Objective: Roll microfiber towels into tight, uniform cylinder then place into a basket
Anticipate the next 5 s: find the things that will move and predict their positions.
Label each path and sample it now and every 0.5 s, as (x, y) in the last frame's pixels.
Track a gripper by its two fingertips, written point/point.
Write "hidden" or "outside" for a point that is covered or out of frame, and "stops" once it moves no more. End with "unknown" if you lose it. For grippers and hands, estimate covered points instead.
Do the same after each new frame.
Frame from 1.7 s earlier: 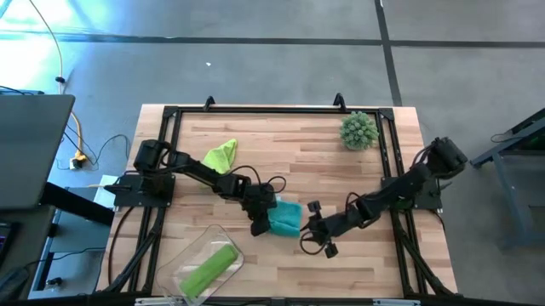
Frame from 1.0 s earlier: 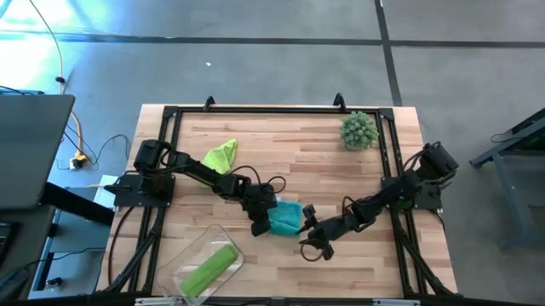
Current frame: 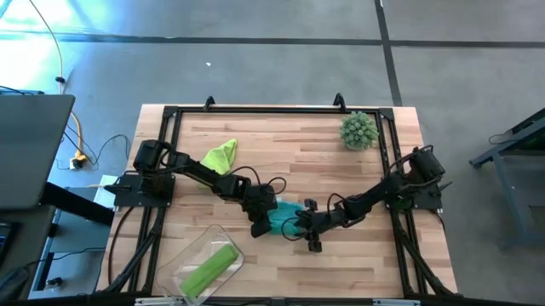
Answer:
robot's left gripper: (269, 225)/(270, 229) (269, 223)/(269, 227) (267, 218)/(266, 224) (272, 225)/(269, 231) (271, 217)/(268, 227) (271, 219)/(270, 224) (271, 225)/(271, 227) (273, 225)/(274, 226) (272, 222)/(273, 225) (269, 206)/(268, 213) (275, 216)/(273, 225)
robot's right gripper: (297, 236)/(296, 228) (297, 231)/(298, 226) (298, 233)/(298, 233) (297, 232)/(298, 231) (297, 231)/(297, 231) (299, 233)/(299, 228) (306, 238)/(302, 229) (300, 225)/(299, 216) (300, 226)/(301, 216) (300, 224)/(301, 219) (297, 226)/(299, 222)

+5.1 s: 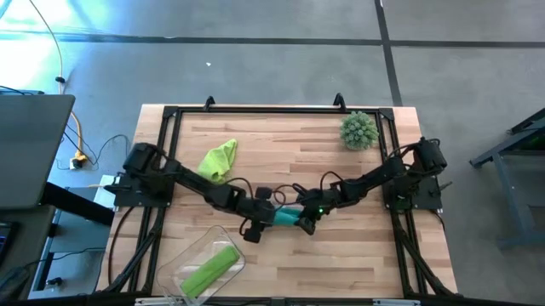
robot's left gripper: (275, 216)/(272, 225) (273, 218)/(273, 226) (275, 216)/(276, 223) (275, 218)/(276, 224) (276, 218)/(277, 224) (276, 218)/(277, 224) (276, 218)/(277, 224) (268, 200)/(267, 208) (285, 211)/(283, 221) (289, 208)/(288, 218) (285, 207)/(285, 214)
robot's right gripper: (297, 225)/(299, 221) (301, 224)/(301, 219) (306, 223)/(305, 216) (302, 221)/(302, 210) (299, 222)/(299, 211) (302, 226)/(302, 214) stops

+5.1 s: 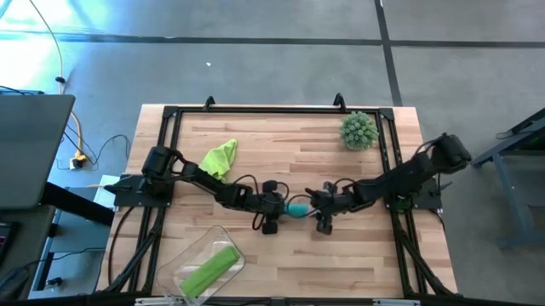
teal microfiber towel: (288, 211) (285, 208) (276, 217) (242, 238) (216, 248) (207, 249) (206, 249) (203, 253) (201, 256) stops
robot's left gripper: (285, 208)/(285, 213) (285, 209)/(285, 210) (276, 214)/(275, 215) (242, 241)/(242, 242) (207, 255)/(208, 255) (204, 253)/(205, 253) (203, 246)/(204, 247) (198, 251)/(203, 257) (204, 231)/(211, 243) (222, 173)/(228, 185) (203, 162)/(210, 172)
robot's right gripper: (309, 216)/(310, 208) (323, 202)/(324, 194) (327, 195)/(328, 187) (327, 195)/(328, 187) (330, 196)/(331, 188) stops

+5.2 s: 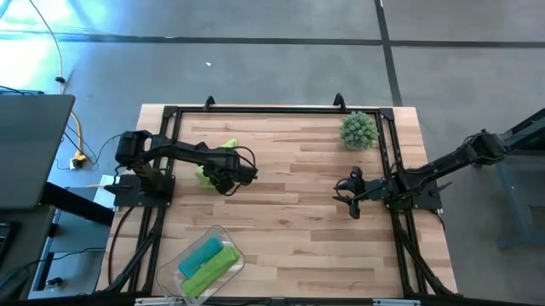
lime green microfiber towel: (216, 164) (216, 164) (217, 164) (225, 165) (233, 166) (258, 177) (294, 194) (304, 210) (299, 206) (295, 199) (294, 199)
robot's left gripper: (203, 163)/(210, 172) (207, 173)/(215, 182) (205, 175)/(213, 183) (207, 165)/(209, 167) (244, 158)/(245, 158) (285, 155)/(285, 155) (297, 184)/(297, 184) (303, 192)/(303, 192) (277, 171)/(277, 171) (276, 169)/(278, 173) (278, 178)/(280, 185)
robot's right gripper: (332, 197)/(333, 189) (332, 197)/(333, 189) (332, 197)/(333, 189) (332, 197)/(333, 189) (332, 197)/(333, 189) (332, 197)/(333, 189) (332, 197)/(333, 189) (332, 197)/(333, 189) (331, 196)/(332, 189) (328, 197)/(329, 191) (314, 203)/(314, 195)

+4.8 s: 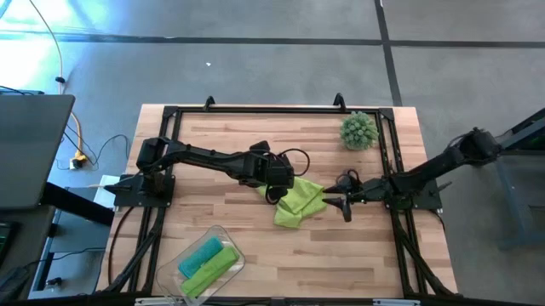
lime green microfiber towel: (295, 199) (293, 198) (292, 197) (292, 200) (292, 205) (293, 210) (307, 218) (320, 218) (327, 218) stops
robot's left gripper: (275, 162)/(278, 169) (274, 209)/(275, 217) (267, 231)/(268, 240) (271, 224)/(271, 233) (278, 205)/(280, 212) (284, 195)/(285, 202) (283, 200)/(284, 205) (299, 205)/(300, 209) (328, 212)/(328, 219) (300, 191)/(300, 195) (295, 181)/(296, 184)
robot's right gripper: (322, 199)/(322, 192) (301, 211)/(301, 203) (290, 213)/(290, 208) (291, 210)/(291, 210) (296, 204)/(296, 204) (299, 200)/(299, 200) (321, 199)/(321, 199) (342, 197)/(342, 197) (349, 199)/(349, 199) (349, 199)/(349, 199) (343, 199)/(343, 199)

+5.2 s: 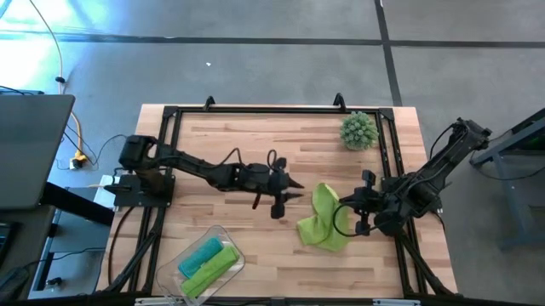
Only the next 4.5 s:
lime green microfiber towel: (325, 220) (324, 220) (323, 219) (319, 221) (320, 222) (324, 224) (322, 225) (324, 227) (310, 208) (295, 188)
robot's left gripper: (304, 188)/(304, 195) (324, 196)/(323, 206) (328, 195)/(327, 206) (320, 191)/(320, 201) (312, 188)/(312, 198) (324, 195)/(323, 206) (322, 195)/(320, 205) (304, 201)/(303, 206) (288, 191)/(288, 191) (268, 171)/(268, 171)
robot's right gripper: (340, 201)/(340, 201) (333, 197)/(333, 197) (330, 202)/(330, 202) (331, 208)/(331, 208) (339, 213)/(339, 213) (344, 215)/(344, 215) (342, 218)/(342, 218) (344, 213)/(344, 213) (341, 188)/(341, 188) (331, 167)/(331, 167)

